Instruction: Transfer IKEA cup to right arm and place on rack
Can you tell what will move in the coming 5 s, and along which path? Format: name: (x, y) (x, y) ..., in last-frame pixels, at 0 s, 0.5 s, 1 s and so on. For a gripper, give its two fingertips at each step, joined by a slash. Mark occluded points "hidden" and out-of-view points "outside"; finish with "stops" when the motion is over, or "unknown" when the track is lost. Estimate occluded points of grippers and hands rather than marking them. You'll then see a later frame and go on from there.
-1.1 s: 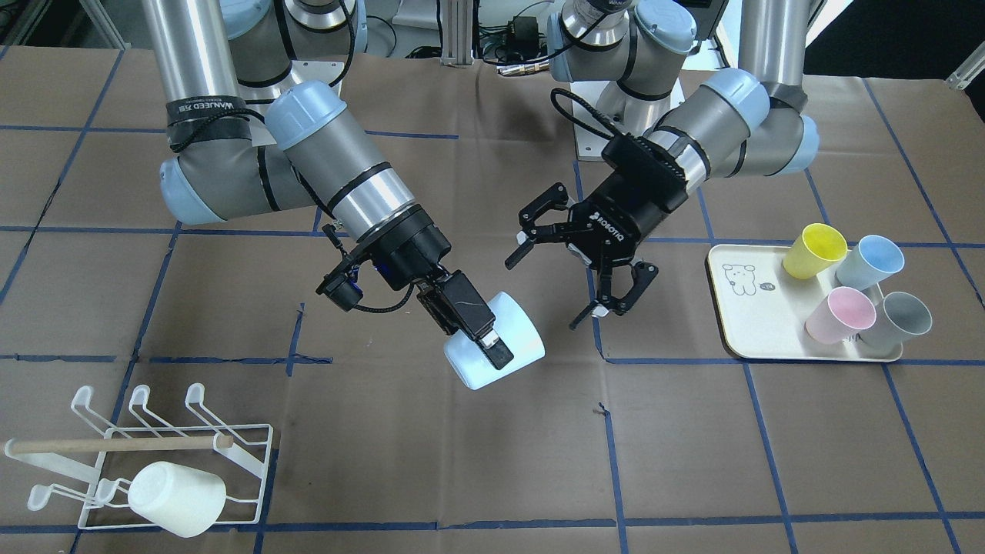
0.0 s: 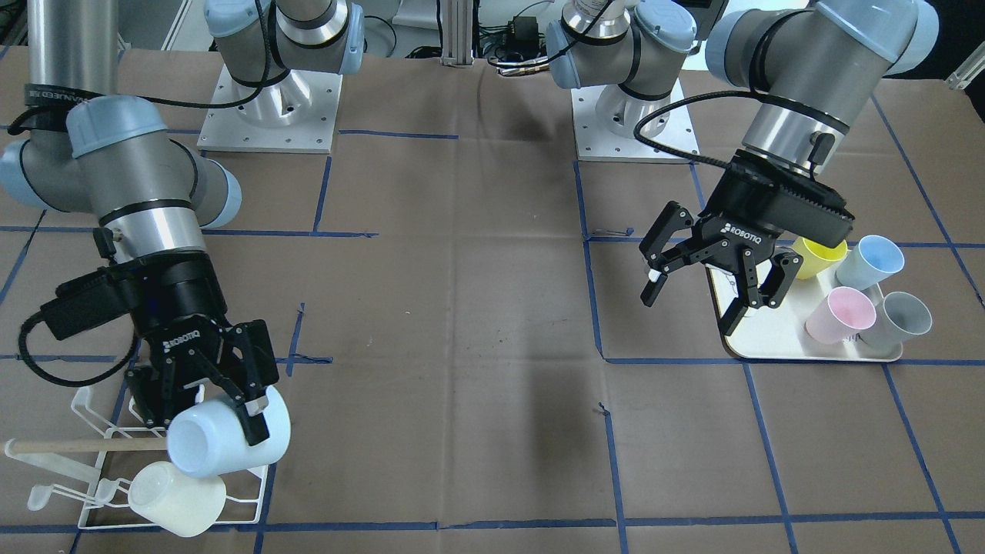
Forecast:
pale blue cup: (228, 432) (99, 448) (7, 464) (8, 484) (9, 503) (14, 511) (24, 505) (35, 500) (53, 503) (69, 505) (69, 505)
robot's left gripper: (717, 334)/(646, 305) (710, 257)/(637, 251) (712, 216)/(639, 214) (705, 219)/(632, 217) (697, 220)/(622, 217) (704, 222)/(630, 219) stops
robot's right gripper: (263, 437)/(213, 454) (89, 446)/(17, 462) outside outside outside (12, 525)/outside (32, 517)/outside (48, 510)/outside (52, 504)/outside (35, 496)/outside (19, 431)/outside

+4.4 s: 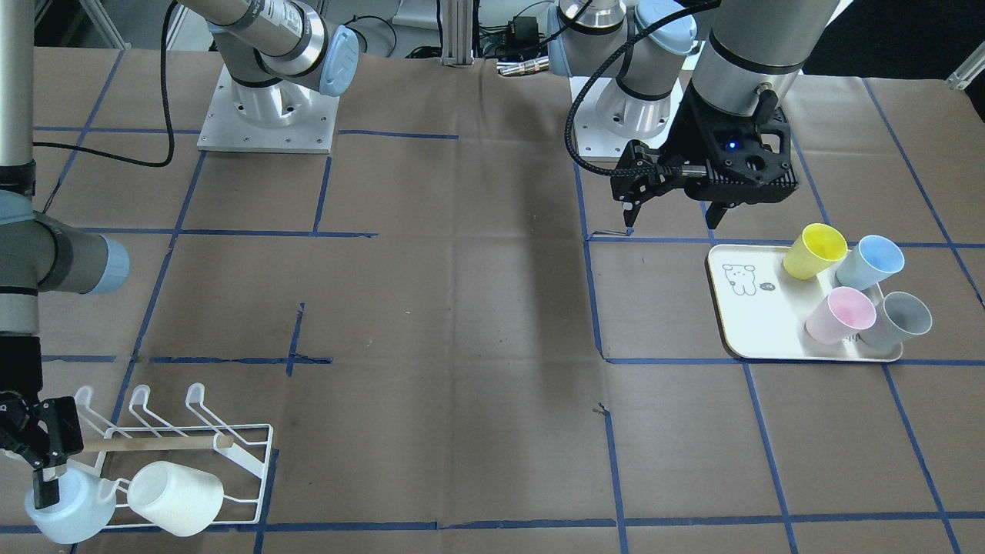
robot's right gripper: (37, 500)/outside (19, 443)/outside (51, 365)/outside (168, 283)/(100, 290) (269, 223)/(196, 232) (317, 203)/(243, 210) (318, 195)/(243, 201) (314, 180)/(239, 185) stops

